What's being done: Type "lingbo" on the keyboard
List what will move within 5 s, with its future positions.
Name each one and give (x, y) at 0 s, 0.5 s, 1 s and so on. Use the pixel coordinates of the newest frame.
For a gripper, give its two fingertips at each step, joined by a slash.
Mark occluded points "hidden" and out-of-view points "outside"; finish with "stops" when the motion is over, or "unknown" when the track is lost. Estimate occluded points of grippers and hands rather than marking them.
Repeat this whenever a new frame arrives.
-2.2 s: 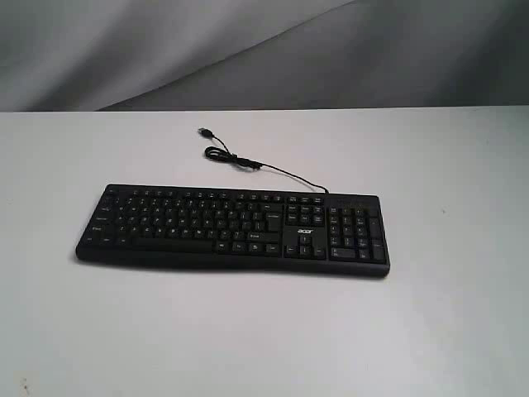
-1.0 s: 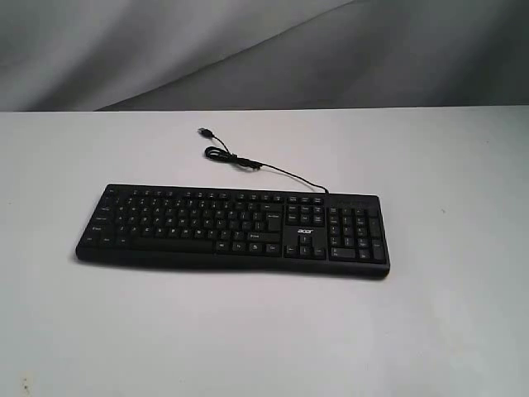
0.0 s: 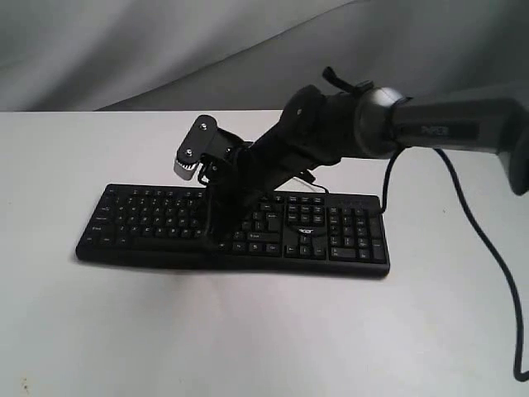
robot's right gripper: (197, 218)/(197, 218) (219, 218)/(219, 218) (215, 220)/(215, 220) (214, 224)/(214, 224) (198, 200)/(198, 200) (198, 206)/(198, 206) (200, 211)/(200, 211) (197, 209)/(197, 209) (178, 229)/(178, 229) (179, 230)/(179, 230) (176, 219)/(176, 219)

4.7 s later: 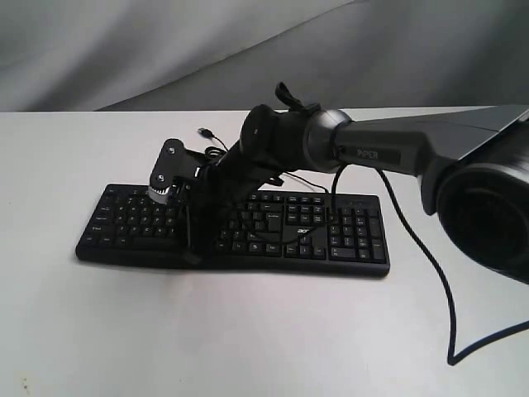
robot's right gripper: (180, 234)/(180, 234) (165, 206)/(165, 206) (163, 216)/(163, 216) (165, 219)/(165, 219) (163, 227)/(163, 227) (165, 228)/(165, 228) (174, 219)/(174, 219) (220, 213)/(220, 213) (213, 204)/(213, 204) (213, 210)/(213, 210) (214, 213)/(214, 213)

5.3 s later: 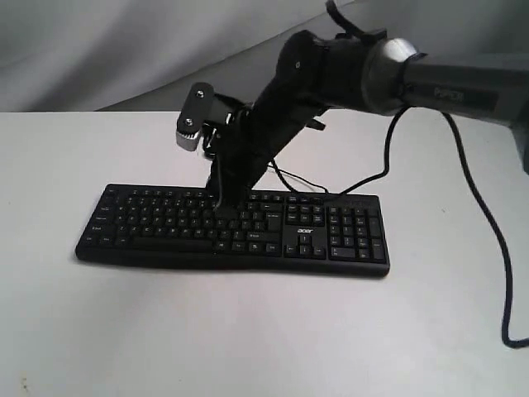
robot's right gripper: (210, 193)/(210, 193) (261, 124)/(261, 124) (526, 108)/(526, 108) outside outside outside outside outside outside stops

